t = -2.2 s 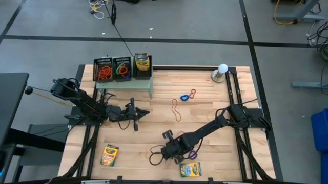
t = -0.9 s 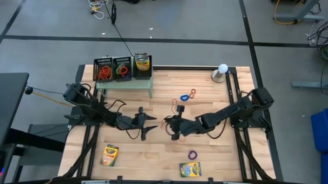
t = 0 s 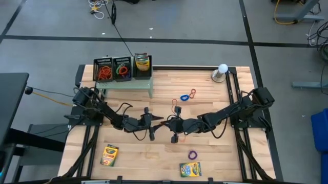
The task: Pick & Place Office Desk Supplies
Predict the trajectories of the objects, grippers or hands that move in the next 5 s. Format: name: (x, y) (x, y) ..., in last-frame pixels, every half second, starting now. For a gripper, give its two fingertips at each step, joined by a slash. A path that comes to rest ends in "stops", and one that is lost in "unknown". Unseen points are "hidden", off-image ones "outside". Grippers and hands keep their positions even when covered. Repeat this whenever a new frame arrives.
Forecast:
small red rubber band: (160, 125) (159, 125) (154, 120) (145, 111) (129, 90) (111, 75) (106, 69) (106, 73) stops
robot's left gripper: (164, 118)/(165, 123) (165, 125)/(165, 126) (156, 118)/(156, 118) (146, 110)/(146, 110) (131, 88)/(131, 88) (115, 68)/(115, 68) (101, 55)/(101, 55) (102, 57)/(102, 57) (104, 61)/(107, 62) (102, 64)/(108, 66) (121, 73)/(121, 74)
robot's right gripper: (161, 122)/(161, 122) (161, 122)/(161, 122) (164, 119)/(165, 116) (165, 120)/(165, 119) (165, 120)/(165, 120) (165, 121)/(165, 121) (164, 117)/(164, 117) stops

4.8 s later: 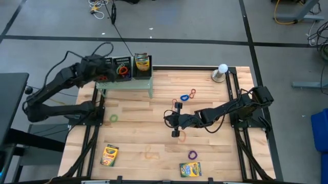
long red rubber band: (176, 110) (176, 110) (176, 110) (176, 110) (176, 110) (176, 110) (176, 110) (176, 110) (175, 112) (172, 122) (168, 124)
robot's left gripper: (110, 64)/(113, 66) (139, 88)/(139, 88) (147, 106)/(147, 106) (153, 111)/(153, 111) (155, 117)/(155, 118) (155, 122)/(155, 123) (155, 122)/(155, 123) (155, 124)/(155, 124) (156, 119)/(156, 121) (164, 116)/(164, 123) (172, 120)/(172, 122)
robot's right gripper: (164, 117)/(164, 117) (166, 118)/(166, 118) (178, 114)/(178, 113) (193, 124)/(195, 120) (186, 135)/(188, 130) (180, 123)/(182, 119) (177, 112)/(180, 109) (178, 111)/(178, 110) (176, 111)/(177, 111) (170, 119)/(170, 119) (168, 120)/(168, 120)

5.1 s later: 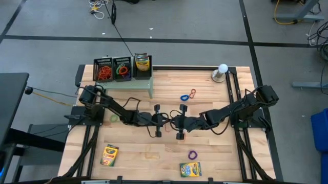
long red rubber band: (168, 125) (156, 117) (137, 103) hidden (105, 70) (107, 70) hidden hidden hidden hidden (106, 73)
robot's left gripper: (172, 120)/(172, 121) (163, 113)/(163, 113) (141, 98)/(141, 98) (118, 79)/(118, 79) (100, 61)/(101, 61) (97, 63)/(97, 63) (101, 66)/(103, 67) (102, 63)/(107, 66) (90, 66)/(95, 70) (90, 65)/(94, 69) (94, 73)/(96, 76)
robot's right gripper: (168, 120)/(168, 120) (169, 117)/(170, 114) (170, 114)/(171, 111) stops

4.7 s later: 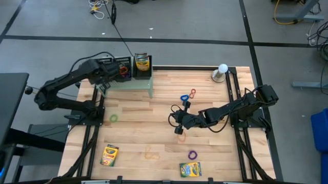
yellow crayon box: (109, 155) (109, 155) (109, 155) (109, 155) (109, 155) (109, 155) (109, 155) (109, 156) (113, 158) (123, 148) (136, 130)
robot's left gripper: (95, 72)/(97, 76) (94, 70)/(96, 72) (97, 68)/(99, 69) (121, 89)/(121, 89) (130, 115)/(130, 115) (114, 138)/(114, 140) (112, 144)/(112, 150) (113, 148)/(113, 153) (115, 154)/(115, 154) (129, 139)/(129, 139) (140, 120)/(140, 120)

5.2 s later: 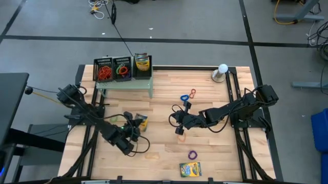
yellow crayon box: (140, 123) (142, 121) (143, 118) (143, 115) (144, 114) (144, 114) (144, 111) (145, 108) (145, 107) stops
robot's left gripper: (142, 121)/(142, 121) (143, 121)/(143, 121) (143, 118)/(144, 118) (144, 115)/(144, 115) (147, 117)/(147, 120) (145, 115)/(146, 119) (145, 111)/(146, 115) (145, 107)/(146, 112) (144, 104)/(145, 109) (143, 104)/(143, 111) (148, 101)/(148, 109)

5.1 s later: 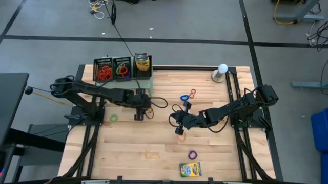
yellow crayon box: (146, 106) (145, 106) hidden (142, 68) (142, 69) (142, 71) stops
robot's left gripper: (148, 102)/(148, 110) (146, 105)/(146, 109) (146, 92)/(146, 95) (140, 67)/(140, 70) (143, 65)/(143, 69) (144, 59)/(144, 66) (138, 52)/(140, 57) (158, 94)/(158, 94) (150, 109)/(150, 109) (147, 92)/(147, 92) (141, 78)/(141, 78)
robot's right gripper: (171, 116)/(171, 115) (171, 116)/(171, 115) (171, 114)/(171, 114) (171, 111)/(171, 111) (171, 111)/(171, 110) (171, 111)/(171, 111) (171, 110)/(171, 109) (171, 109)/(171, 109) (174, 110)/(174, 109) (182, 106)/(182, 106) (182, 106)/(182, 105)

